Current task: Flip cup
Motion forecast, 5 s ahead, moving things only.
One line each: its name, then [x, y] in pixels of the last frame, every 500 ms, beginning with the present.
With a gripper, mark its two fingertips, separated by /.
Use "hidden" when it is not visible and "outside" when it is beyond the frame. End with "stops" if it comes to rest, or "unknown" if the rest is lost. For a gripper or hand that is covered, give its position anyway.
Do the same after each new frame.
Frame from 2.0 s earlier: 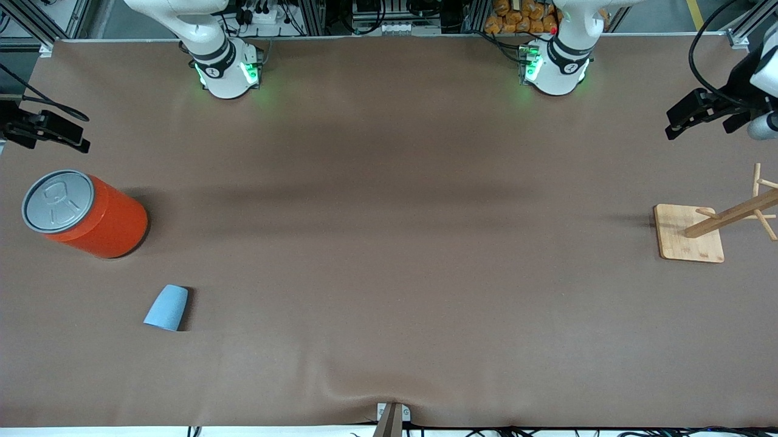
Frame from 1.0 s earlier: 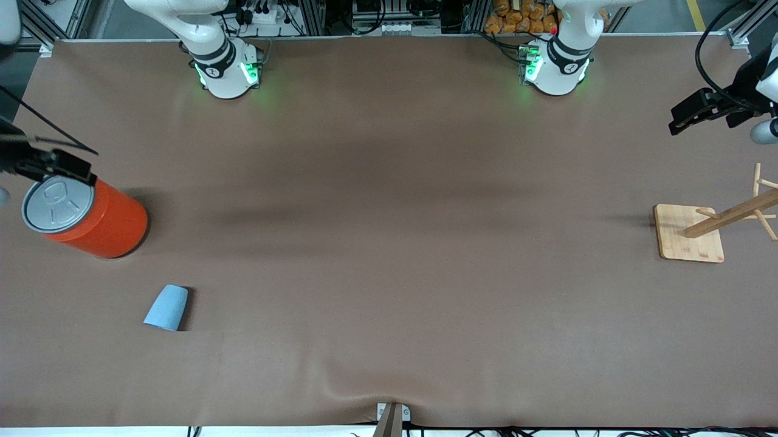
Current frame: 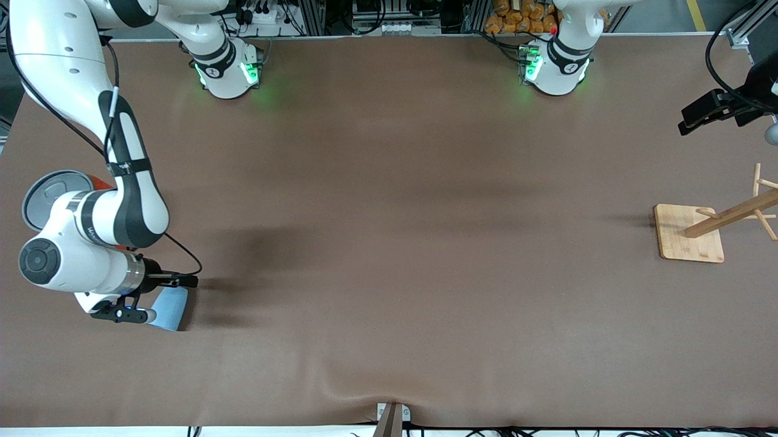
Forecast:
light blue cup: [167, 307] [167, 307] [164, 312] [167, 317] [171, 320] [176, 320] [203, 313] [237, 303] [270, 293] [327, 271] [362, 259]
robot's right gripper: [158, 280]/[192, 283] [160, 295]/[192, 298] [152, 299]/[185, 301] [150, 306]/[183, 304] [155, 310]/[183, 311] [162, 310]/[188, 309] [174, 311]/[200, 299] [198, 314]/[216, 290] [245, 308]/[252, 280] [317, 285]/[315, 258] [352, 275]/[348, 250]

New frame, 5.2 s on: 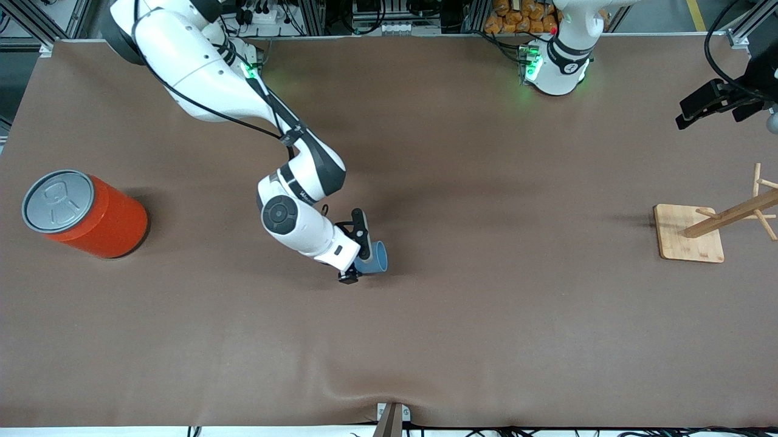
robot's left gripper: [681, 124]/[735, 115] [678, 124]/[732, 115] [676, 127]/[729, 118] [676, 127]/[729, 119] [673, 128]/[726, 120] [606, 181]/[649, 179] [509, 236]/[541, 237] [437, 272]/[464, 269] [394, 275]/[420, 273] [376, 265]/[401, 263] [369, 259]/[390, 257]
robot's right gripper: [358, 275]/[353, 250] [357, 279]/[351, 248] [352, 280]/[348, 249] [343, 268]/[348, 234] [328, 257]/[344, 225] [272, 270]/[303, 243] [189, 279]/[229, 256] [82, 222]/[129, 205] [26, 167]/[76, 159] [35, 153]/[82, 152] [24, 153]/[73, 152]

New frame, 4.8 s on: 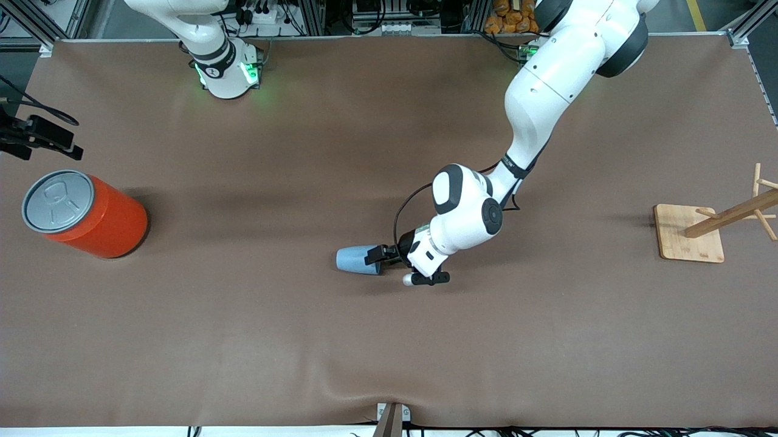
light blue cup: [359, 260] [359, 260] [359, 259] [364, 260] [398, 276] [473, 279] [522, 268] [530, 262] [530, 262] hidden hidden
robot's left gripper: [369, 260]/[392, 258] [366, 257]/[386, 256] [358, 251]/[373, 249] [359, 257]/[362, 256] [394, 285]/[395, 284] [466, 287]/[467, 287] [522, 270]/[524, 269] [522, 263]/[524, 262] [526, 263]/[528, 262] [532, 256]/[534, 255] [540, 247]/[542, 247]

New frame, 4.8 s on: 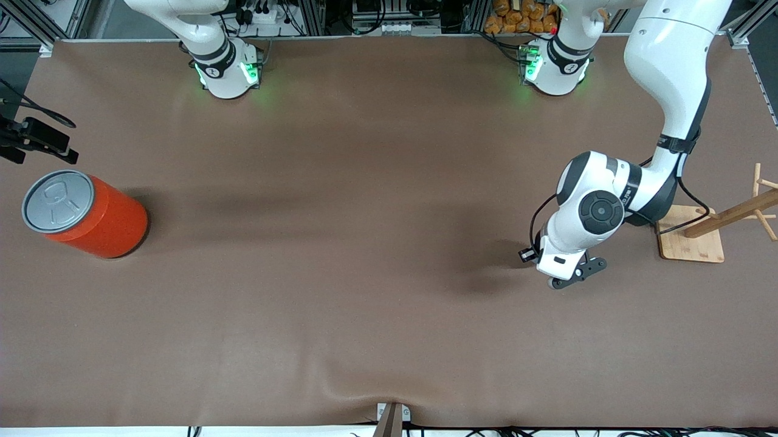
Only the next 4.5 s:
robot's left gripper: [537, 249]/[538, 248] [554, 249]/[556, 248] [557, 251]/[562, 248] [563, 270]/[588, 254] [604, 275]/[638, 255] [628, 244]/[672, 228] [657, 214]/[712, 207] [662, 160]/[715, 155] [652, 130]/[706, 126] [657, 119]/[712, 114]

